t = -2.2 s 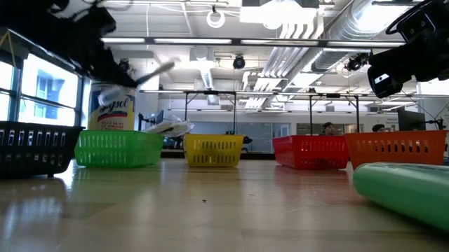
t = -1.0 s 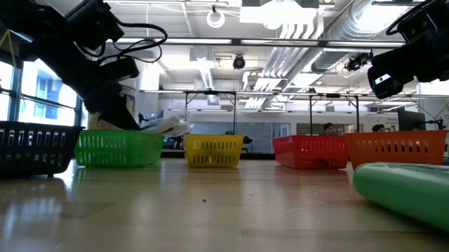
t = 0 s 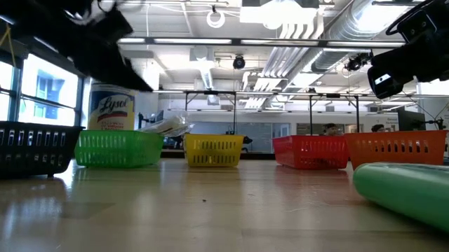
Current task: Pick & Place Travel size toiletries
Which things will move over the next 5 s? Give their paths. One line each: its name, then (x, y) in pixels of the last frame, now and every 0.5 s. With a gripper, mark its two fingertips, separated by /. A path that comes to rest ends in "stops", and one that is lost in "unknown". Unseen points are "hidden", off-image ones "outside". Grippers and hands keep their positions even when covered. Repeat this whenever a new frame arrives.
robot's left gripper: (153, 90)/(151, 91) (130, 23)/(129, 23) (97, 30)/(97, 30) (99, 67)/(99, 67) (101, 75)/(101, 75) (100, 86)/(100, 86) (100, 88)/(100, 88) (103, 89)/(103, 89) (108, 73)/(108, 73) (108, 76)/(108, 76) (106, 77)/(106, 77)
robot's right gripper: (374, 63)/(373, 63) (372, 63)/(371, 63) (371, 63)/(371, 63) (372, 62)/(372, 63) (373, 62)/(373, 62) (373, 62)/(373, 62) (363, 65)/(363, 66) (362, 59)/(362, 59) (359, 77)/(359, 77) (352, 90)/(352, 90) (352, 87)/(352, 87)

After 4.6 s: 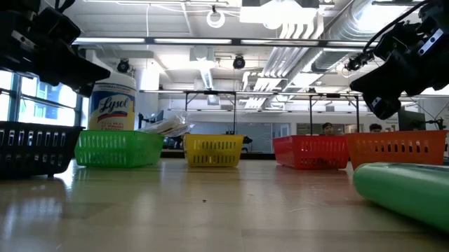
robot's left gripper: (109, 76)/(109, 76) (106, 76)/(106, 76) (103, 71)/(99, 68) (85, 29)/(68, 20) (54, 55)/(33, 45) outside outside outside outside outside outside
robot's right gripper: (352, 88)/(352, 88) (352, 84)/(352, 84) (355, 79)/(355, 79) (351, 82)/(351, 82) (355, 86)/(355, 86) (359, 85)/(359, 85) (363, 92)/(363, 92) stops

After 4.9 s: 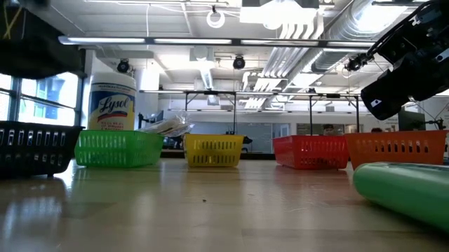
black comb in clear wrapper: hidden hidden hidden (84, 7) (81, 28) (109, 27) (134, 18) (148, 22) (158, 28) (163, 30) (187, 34)
robot's left gripper: outside (58, 46)/(58, 46) outside outside (100, 21)/(100, 21) (130, 16)/(130, 16) (153, 3)/(153, 3) (166, 4)/(166, 4) (174, 22)/(174, 22) stops
robot's right gripper: (364, 92)/(364, 92) (365, 92)/(365, 92) (368, 89)/(368, 90) (365, 89)/(365, 89) (365, 62)/(365, 62) (365, 65)/(365, 65) (389, 39)/(388, 39) (402, 19)/(402, 19) (397, 19)/(397, 19) stops

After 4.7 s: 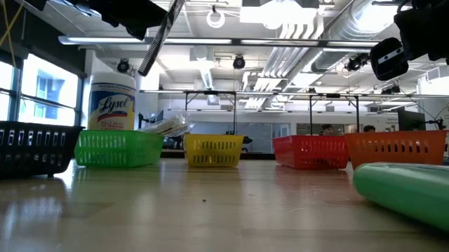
black comb in clear wrapper: (163, 30) (202, 37) (241, 44) (280, 50) (293, 78) (307, 105) (311, 119) (302, 136) hidden hidden hidden
red plastic basket: (311, 152) (311, 152) (311, 152) (311, 152) (311, 152) (311, 152) (311, 152) (309, 152) (303, 152) stops
robot's left gripper: (173, 20)/(173, 20) (181, 28)/(181, 28) (234, 36)/(234, 36) (272, 49)/(272, 49) (294, 77)/(294, 77) (309, 99)/(309, 99) (311, 104)/(311, 104) (307, 130)/(307, 130) (303, 132)/(302, 133) (309, 115)/(305, 123) (267, 73)/(262, 74)
robot's right gripper: (397, 20)/(396, 20) (390, 23)/(390, 24) (397, 27)/(397, 27) (427, 17)/(427, 17) (430, 24)/(429, 24) (431, 24)/(431, 24) (432, 24)/(431, 24) (431, 24)/(430, 24) (431, 24)/(431, 24) (432, 28)/(431, 28) (418, 35)/(418, 35)

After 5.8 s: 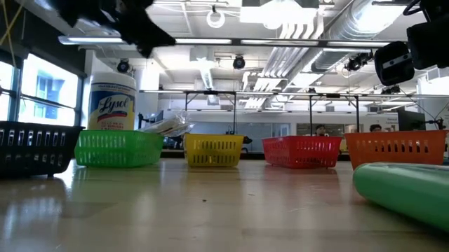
green shampoo bottle: (410, 193) (410, 193) (410, 193) (410, 193) (410, 193) (410, 193) (410, 193) (410, 193) (410, 193) (409, 190) (405, 180)
robot's left gripper: (176, 43)/(176, 43) (130, 38)/(130, 38) (127, 60)/(127, 60) (123, 86)/(123, 86) (123, 85)/(123, 85) (127, 71)/(127, 71) (125, 74)/(125, 74) (125, 73)/(125, 73) (126, 69)/(126, 69) (125, 76)/(125, 76) (125, 74)/(125, 74)
robot's right gripper: (410, 34)/(410, 34) (400, 17)/(400, 17) (385, 24)/(384, 24) (386, 40)/(385, 40) (374, 40)/(374, 40) (357, 20)/(357, 20) (359, 5)/(359, 6) outside (356, 25)/(331, 56) (370, 60)/(379, 97) (420, 151)/outside

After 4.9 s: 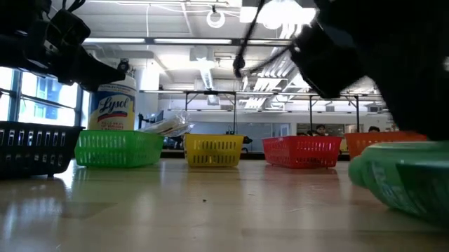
green shampoo bottle: (407, 180) (398, 182) (389, 183) (382, 185) hidden hidden hidden (366, 4) (372, 15) (371, 17) (370, 20)
robot's left gripper: (125, 75)/(125, 75) (127, 67)/(127, 67) (127, 66)/(127, 66) (127, 65)/(127, 65) (127, 65)/(127, 65) (127, 65)/(127, 65) (127, 66)/(127, 66) (127, 69)/(127, 69) (128, 62)/(128, 62) (128, 66)/(128, 66) (127, 69)/(127, 69)
robot's right gripper: (396, 116)/(448, 175) (393, 163)/(440, 210) (385, 183)/(387, 208) (380, 218)/(371, 212) (364, 212)/(352, 206) (289, 20)/(276, 41) outside outside/(347, 3) (373, 7)/(357, 21) (374, 13)/(359, 26) (372, 15)/(357, 29)

